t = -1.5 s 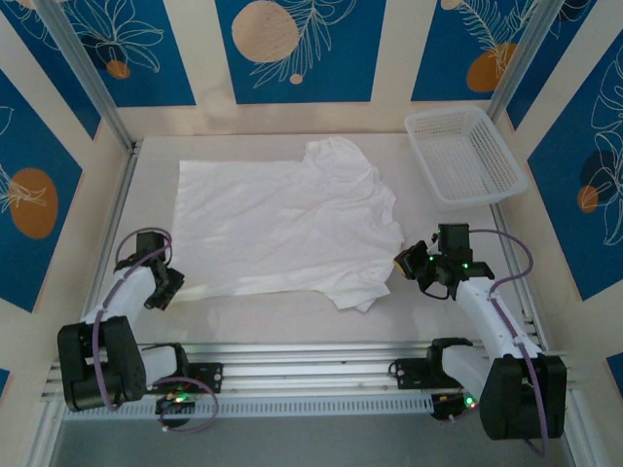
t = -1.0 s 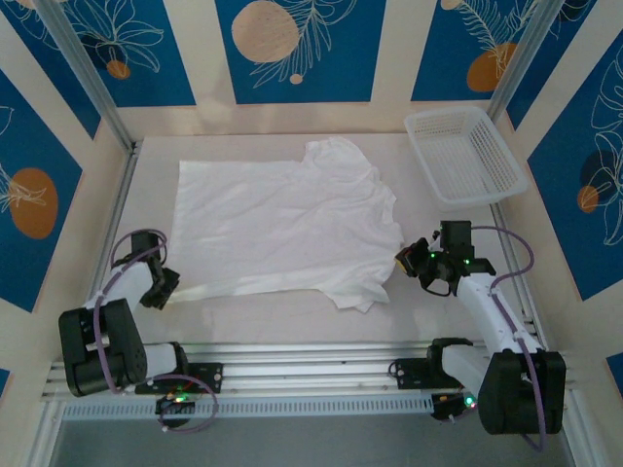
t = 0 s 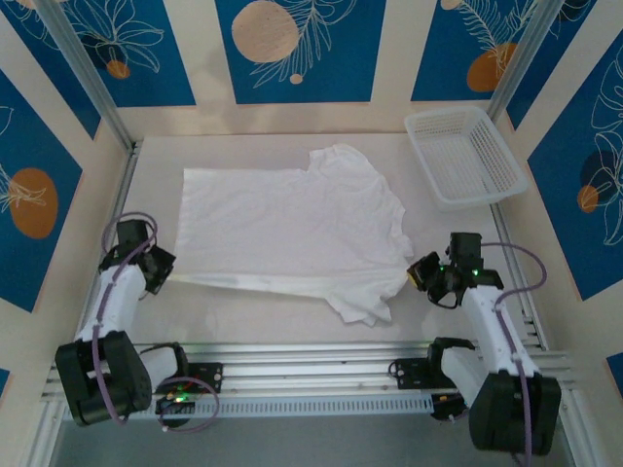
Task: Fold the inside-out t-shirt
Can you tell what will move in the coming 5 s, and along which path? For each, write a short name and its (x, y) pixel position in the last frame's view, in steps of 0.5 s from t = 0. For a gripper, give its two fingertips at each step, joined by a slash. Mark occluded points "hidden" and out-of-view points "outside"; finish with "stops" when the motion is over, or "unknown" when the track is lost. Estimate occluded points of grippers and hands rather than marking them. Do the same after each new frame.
white t-shirt: (297, 228) (298, 223) (298, 219) (299, 216) stops
robot's left gripper: (165, 271)/(165, 271) (171, 250)/(171, 250) (178, 252)/(178, 252) (163, 254)/(174, 239) (197, 223)/(218, 214) (240, 246)/(262, 250) (237, 251)/(260, 254) (235, 260)/(259, 262) stops
robot's right gripper: (410, 273)/(410, 274) (411, 240)/(412, 241) (405, 238)/(407, 241) (406, 219)/(414, 235) (401, 244)/(412, 258) (381, 275)/(385, 278) (359, 211)/(359, 211) (365, 194)/(373, 207) (347, 226)/(357, 238) (342, 221)/(343, 221) (322, 176)/(331, 183)

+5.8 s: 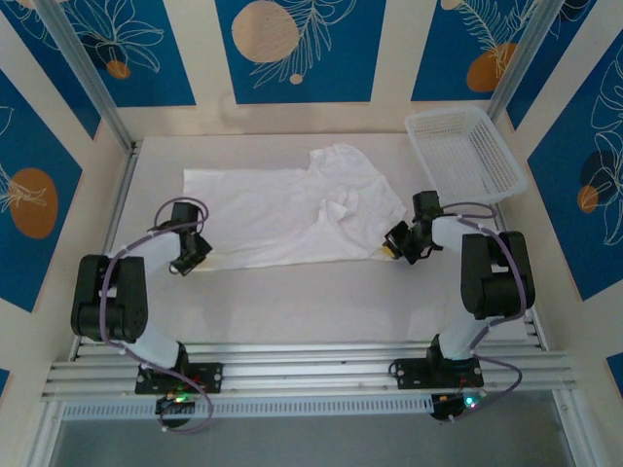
white t-shirt: (297, 213) (295, 234) (293, 251) (294, 252) (294, 252) (294, 252) (294, 251) (294, 251) (294, 251) (294, 251) (295, 257)
robot's left gripper: (196, 260)/(196, 260) (190, 279)/(190, 279) (187, 308)/(187, 308) (188, 242)/(196, 236) (190, 238)/(205, 232) (188, 224)/(208, 213) (174, 209)/(191, 197) (171, 211)/(182, 203) (177, 211)/(177, 210) (174, 214)/(174, 214) (177, 248)/(177, 248)
robot's right gripper: (386, 249)/(387, 249) (397, 267)/(397, 268) (403, 285)/(404, 286) (367, 180)/(378, 183) (362, 194)/(377, 194) (366, 188)/(366, 188) (367, 184)/(368, 184) (366, 185)/(367, 185) (369, 184)/(370, 184) (378, 185)/(379, 185) (392, 209)/(392, 209)

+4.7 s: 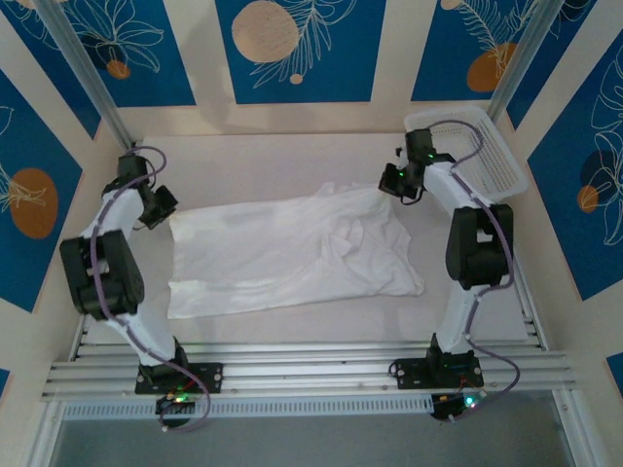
white t-shirt: (294, 251) (295, 261) (296, 266) (297, 268) stops
robot's left gripper: (170, 213)/(170, 213) (173, 250)/(173, 250) (161, 261)/(162, 260) (147, 265)/(159, 252) (213, 241)/(227, 235) (209, 236)/(226, 232) (203, 239)/(221, 234) (212, 241)/(230, 237) (212, 247)/(232, 244) stops
robot's right gripper: (383, 187)/(384, 188) (390, 208)/(391, 208) (385, 252)/(385, 253) (390, 224)/(405, 233) (369, 200)/(384, 207) (359, 215)/(363, 216) (366, 206)/(366, 206) (354, 212)/(367, 216) (358, 218)/(358, 218) (371, 224)/(372, 224) (366, 258)/(378, 262)

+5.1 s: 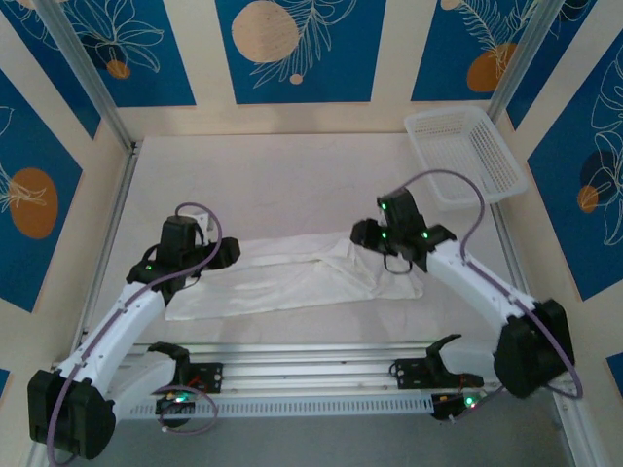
white t-shirt: (294, 271) (294, 271) (294, 270) (293, 268) (293, 267) (280, 247) (252, 245) stops
robot's left gripper: (216, 249)/(236, 246) (215, 255)/(235, 251) (216, 256)/(237, 252) (213, 266)/(213, 266) (215, 250)/(215, 250) (232, 185)/(232, 185) (241, 164)/(245, 160) (207, 158)/(219, 150) (217, 281)/(232, 273) (215, 305)/(230, 295) (225, 318)/(234, 310)
robot's right gripper: (356, 234)/(367, 238) (336, 230)/(343, 232) (326, 277)/(331, 279) (377, 238)/(377, 238) (378, 256)/(378, 257) (337, 277)/(338, 277) (253, 289)/(254, 289) (298, 267)/(307, 269) (307, 295)/(319, 297) (295, 299)/(302, 300) (297, 294)/(298, 294)

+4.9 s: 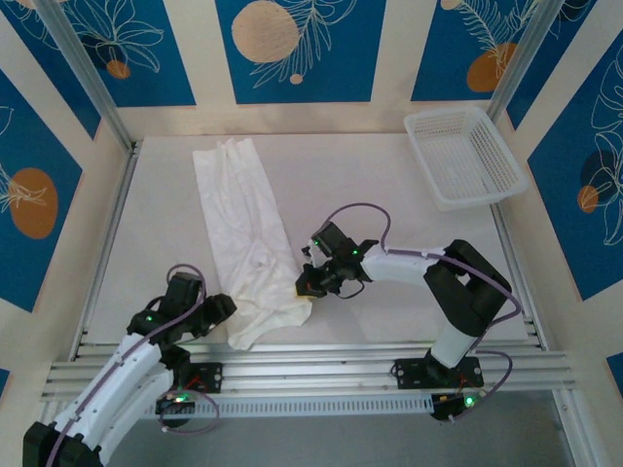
white t-shirt: (252, 245) (252, 245) (252, 245) (252, 244) (254, 249) (256, 244) (246, 208) (244, 196) (243, 193) (242, 193) (248, 203)
robot's left gripper: (221, 318)/(233, 309) (227, 318)/(237, 309) (223, 319)/(233, 311) (236, 305)/(237, 305) (230, 319)/(230, 319) (226, 300)/(226, 300) (195, 215)/(195, 215) (202, 188)/(202, 188) (190, 181)/(201, 169) (192, 231)/(205, 220) (213, 238)/(217, 234)
robot's right gripper: (297, 294)/(298, 294) (298, 294)/(298, 294) (298, 296)/(299, 296) (299, 296)/(299, 296) (304, 304)/(305, 304) (303, 292)/(304, 292) (275, 185)/(276, 185) (264, 167)/(270, 169) (280, 143)/(301, 153) (276, 209)/(298, 214) (275, 222)/(279, 223)

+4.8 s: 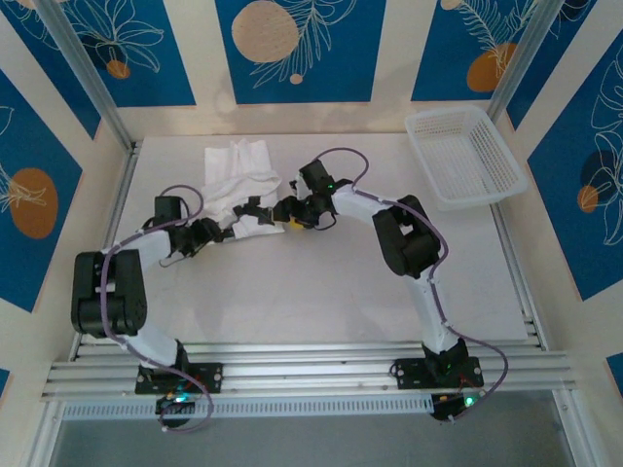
white t-shirt: (242, 193) (256, 219) (270, 245) (280, 267) (280, 267) (280, 266) (282, 257) (282, 247) (279, 242) stops
robot's left gripper: (205, 242)/(217, 232) (218, 240)/(218, 240) (234, 291)/(234, 291) (220, 313)/(233, 302) (228, 292)/(242, 282) (242, 263)/(242, 263) (240, 229)/(240, 229) (227, 211)/(232, 205) (216, 209)/(229, 198) (232, 221)/(247, 213) (240, 215)/(245, 212)
robot's right gripper: (274, 221)/(289, 224) (281, 230)/(281, 230) (310, 274)/(311, 274) (316, 281)/(329, 285) (318, 259)/(327, 263) (313, 251)/(314, 252) (307, 207)/(307, 207) (303, 180)/(311, 187) (311, 188)/(323, 195) (302, 199)/(314, 204) (292, 204)/(299, 207)

